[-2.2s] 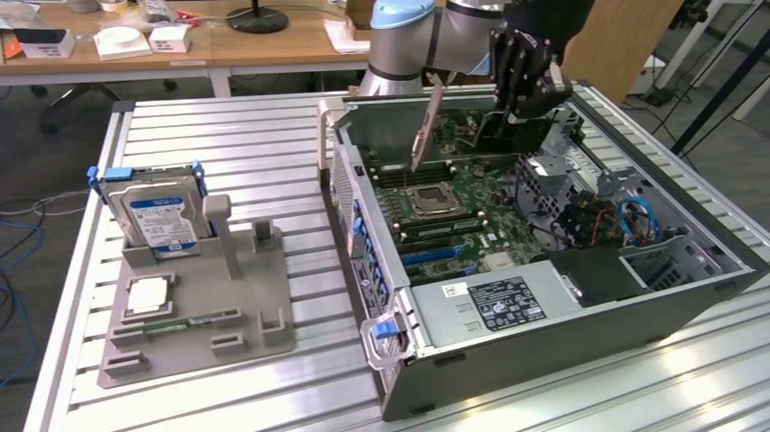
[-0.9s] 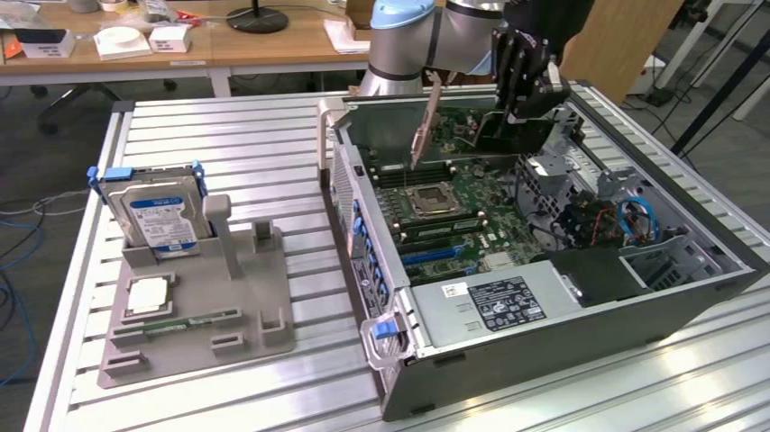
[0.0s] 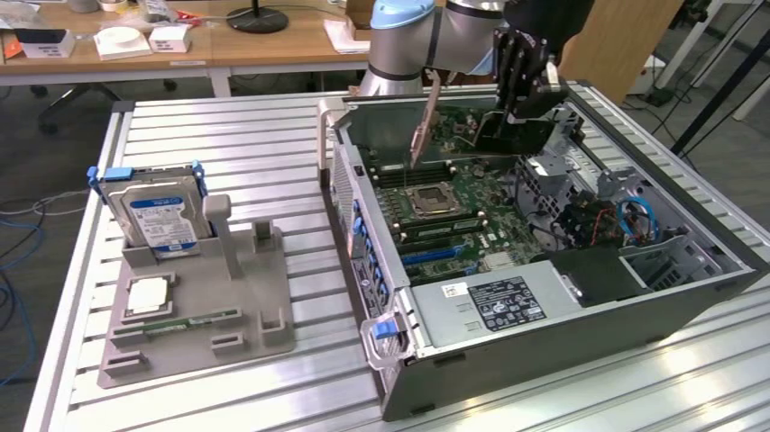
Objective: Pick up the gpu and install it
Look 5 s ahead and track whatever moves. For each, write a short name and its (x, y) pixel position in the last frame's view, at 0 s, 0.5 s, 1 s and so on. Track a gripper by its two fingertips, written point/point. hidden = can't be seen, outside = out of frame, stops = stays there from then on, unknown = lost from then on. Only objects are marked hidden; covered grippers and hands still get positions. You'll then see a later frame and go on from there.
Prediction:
graphics card: (482, 130) (482, 130) (482, 130) (482, 131) (482, 131) (481, 132) (481, 135) (480, 139) (478, 143) (476, 147) (474, 152)
gripper: (499, 127)/(504, 136) (499, 128)/(504, 136) (500, 128)/(504, 136) (500, 128)/(504, 136) (500, 128)/(504, 136) (499, 129)/(503, 138) (498, 131)/(503, 140) (499, 134)/(504, 142) (496, 139)/(501, 148) (492, 145)/(498, 154) (491, 148)/(497, 156)

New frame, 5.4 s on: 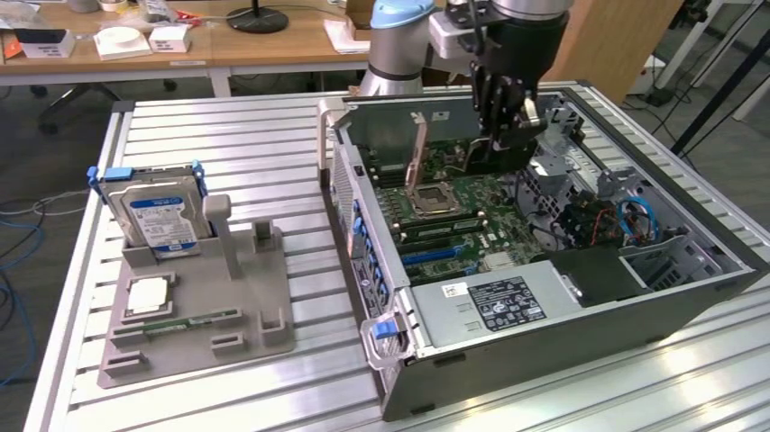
graphics card: (472, 156) (468, 160) (467, 162) (466, 163) (464, 165) (464, 167) (462, 173) (460, 178) (458, 183) (456, 188) (454, 192)
gripper: (486, 151)/(491, 160) (481, 155)/(487, 164) (481, 155)/(487, 164) (478, 158)/(483, 167) (477, 161)/(481, 170) (476, 162)/(481, 171) (474, 167)/(479, 176) (473, 173)/(477, 181) (471, 178)/(475, 186) (469, 183)/(473, 192) (467, 188)/(471, 197)

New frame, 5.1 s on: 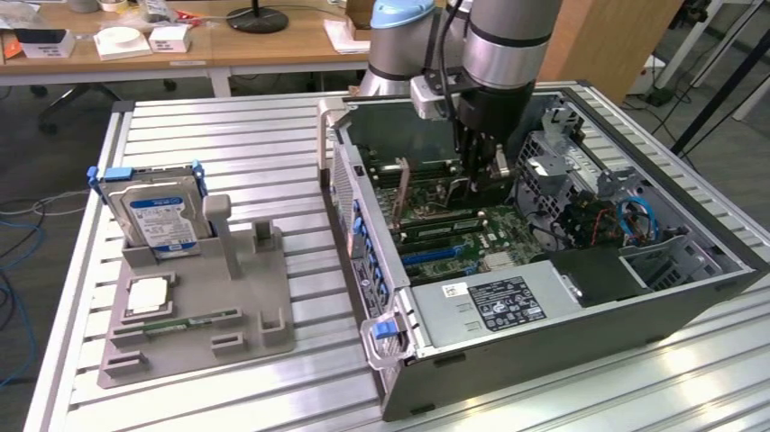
graphics card: (454, 193) (453, 197) (451, 199) (450, 202) (450, 203) (450, 204) (450, 208) (451, 214) (446, 220) (442, 225) (439, 228)
gripper: (466, 189)/(470, 198) (464, 193)/(469, 201) (463, 197)/(467, 206) (463, 199)/(467, 208) (463, 199)/(467, 208) (463, 200)/(467, 209) (465, 204)/(469, 213) (465, 210)/(469, 219) (460, 216)/(464, 225) (455, 222)/(459, 231) (453, 225)/(457, 234)

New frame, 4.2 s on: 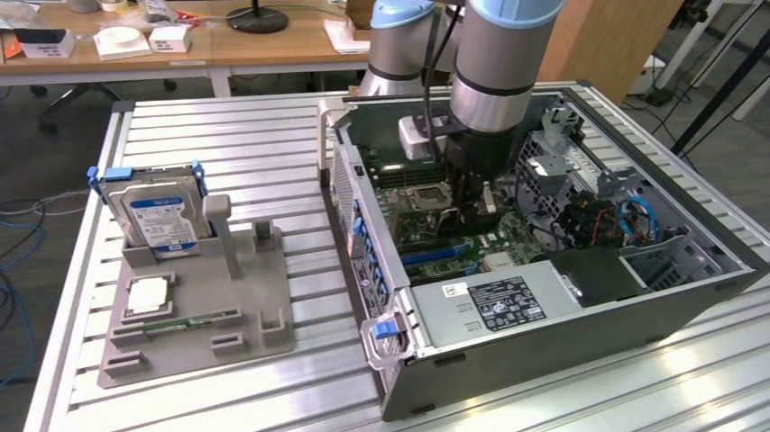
graphics card: (444, 223) (441, 226) (438, 229) (437, 231) (435, 234) (434, 236) stops
gripper: (456, 218)/(460, 227) (454, 224)/(458, 233) (451, 225)/(455, 235) (444, 228)/(448, 237) (442, 230)/(446, 239) (441, 233)/(445, 242) stops

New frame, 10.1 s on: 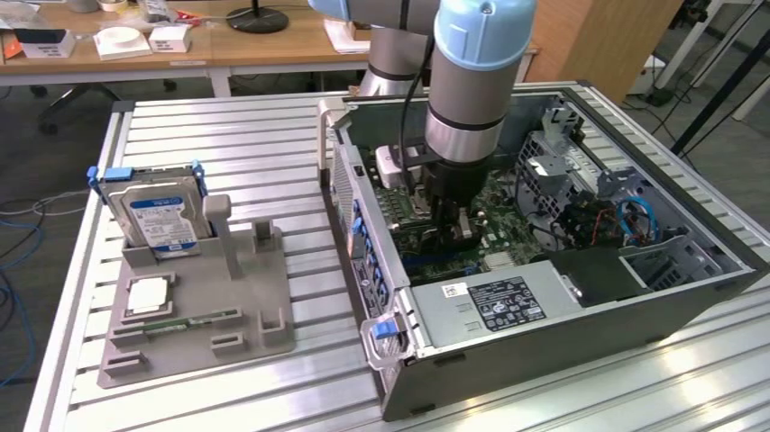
gripper: (438, 238)/(442, 247) (439, 239)/(442, 248) (438, 240)/(442, 250) (438, 241)/(441, 251) (437, 242)/(440, 252) (436, 243)/(440, 252) (436, 243)/(440, 252) (435, 241)/(440, 254) (434, 237)/(442, 257) (437, 228)/(445, 248) (441, 219)/(448, 235)

